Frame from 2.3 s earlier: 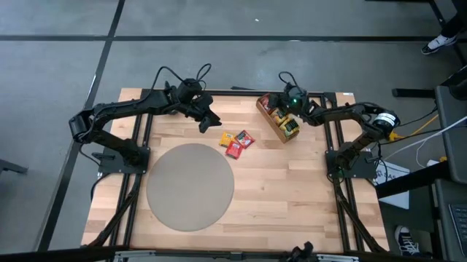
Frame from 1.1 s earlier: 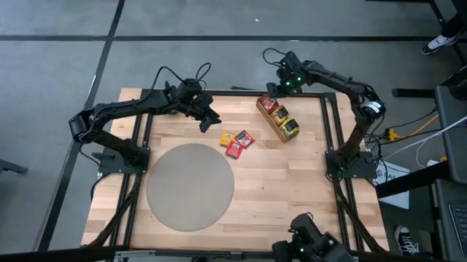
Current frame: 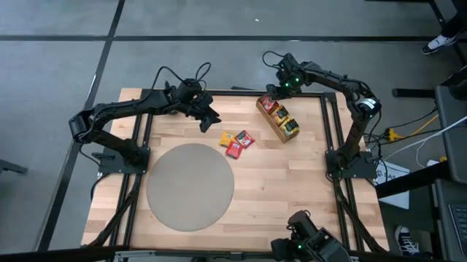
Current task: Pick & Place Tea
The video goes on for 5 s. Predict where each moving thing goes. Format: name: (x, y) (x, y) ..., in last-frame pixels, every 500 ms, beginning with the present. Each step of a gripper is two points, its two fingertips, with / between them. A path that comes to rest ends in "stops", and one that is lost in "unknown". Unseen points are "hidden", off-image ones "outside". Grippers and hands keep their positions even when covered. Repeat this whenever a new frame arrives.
robot's left gripper: (219, 116)/(221, 121) (219, 116)/(221, 121) (219, 116)/(221, 121) (219, 116)/(221, 121) (219, 116)/(221, 121) (221, 124)/(223, 128) (225, 127)/(228, 131) (228, 133)/(232, 136) (229, 131)/(233, 133) (228, 134)/(232, 136) (231, 139)/(235, 140)
robot's right gripper: (273, 100)/(276, 100) (274, 100)/(274, 100) (276, 95)/(276, 95) (275, 100)/(275, 100) (272, 103)/(274, 102) (270, 98)/(275, 96) (257, 125)/(261, 123) (255, 136)/(255, 136) (247, 142)/(247, 142) (247, 147)/(247, 147) (244, 146)/(244, 146)

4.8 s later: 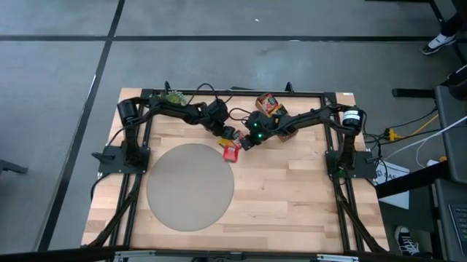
red and black tea packet: (240, 138) (237, 137) (235, 137) (233, 138) (235, 143) (239, 140) (239, 140) (240, 141) (247, 133) (257, 116) (262, 106)
robot's left gripper: (229, 137)/(233, 138) (231, 139)/(233, 140) (231, 136)/(231, 136) (225, 136)/(225, 136) (230, 141)/(230, 141) (232, 135)/(232, 136) (232, 138)/(232, 138) (233, 137)/(233, 137) (230, 130)/(231, 132) (229, 127)/(230, 129) (231, 126)/(232, 129)
robot's right gripper: (245, 147)/(245, 147) (244, 146)/(244, 146) (240, 143)/(241, 143) (238, 127)/(239, 124) (241, 133)/(242, 129) (242, 138)/(243, 134) (243, 136)/(243, 132) (242, 134)/(242, 134) (250, 138)/(250, 138) (271, 104)/(271, 104) (273, 96)/(273, 96)

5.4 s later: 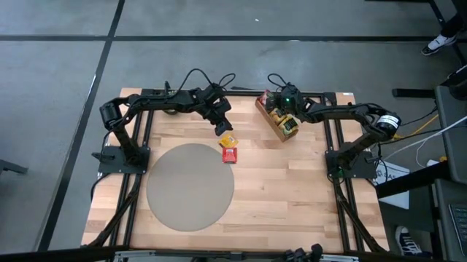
robot's left gripper: (231, 127)/(232, 130) (231, 127)/(232, 130) (231, 127)/(232, 130) (229, 132)/(231, 135) (226, 139)/(227, 141) (226, 146)/(226, 147) (226, 145)/(226, 145) (226, 152)/(226, 152) (225, 153)/(225, 154) stops
robot's right gripper: (275, 96)/(275, 96) (275, 99)/(275, 99) (271, 102)/(274, 101) (268, 103)/(273, 102) (269, 97)/(273, 94) (255, 118)/(258, 116) (249, 137)/(252, 136) (246, 152)/(249, 152) (243, 165)/(246, 166) (240, 167)/(243, 167) (240, 161)/(243, 161)

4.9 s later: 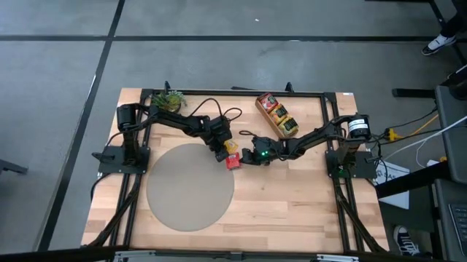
robot's left gripper: (228, 156)/(228, 156) (228, 155)/(228, 155) (231, 155)/(231, 155) (227, 151)/(227, 151) (225, 155)/(225, 155) (223, 155)/(223, 155) (227, 156)/(227, 156) (229, 156)/(229, 156) (230, 155)/(230, 155) (229, 155)/(229, 155) (225, 140)/(225, 141)

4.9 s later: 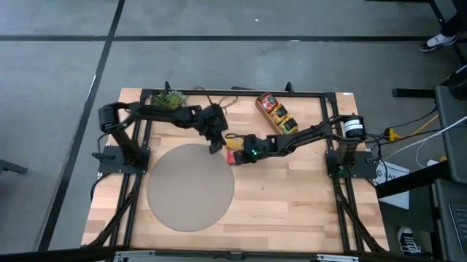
red tea packet: (233, 157) (225, 142) (221, 136) (217, 133) (218, 130) (219, 124) (215, 98) (216, 95) (217, 95) (216, 99) (218, 112)
robot's left gripper: (226, 145)/(226, 145) (219, 126)/(219, 129) (218, 125)/(218, 130) (216, 125)/(216, 129) (217, 130)/(216, 130) (216, 125)/(216, 126) (212, 98)/(212, 98) (213, 96)/(213, 96) (214, 95)/(214, 95) (210, 92)/(210, 96) (207, 100)/(209, 107)
robot's right gripper: (240, 159)/(240, 159) (231, 148)/(231, 148) (226, 136)/(226, 136) (224, 136)/(224, 136) (224, 132)/(225, 132) (225, 143)/(227, 142) (216, 115)/(217, 118) (219, 97)/(218, 102) (219, 99)/(218, 101) (219, 107)/(219, 107) (221, 121)/(221, 121)

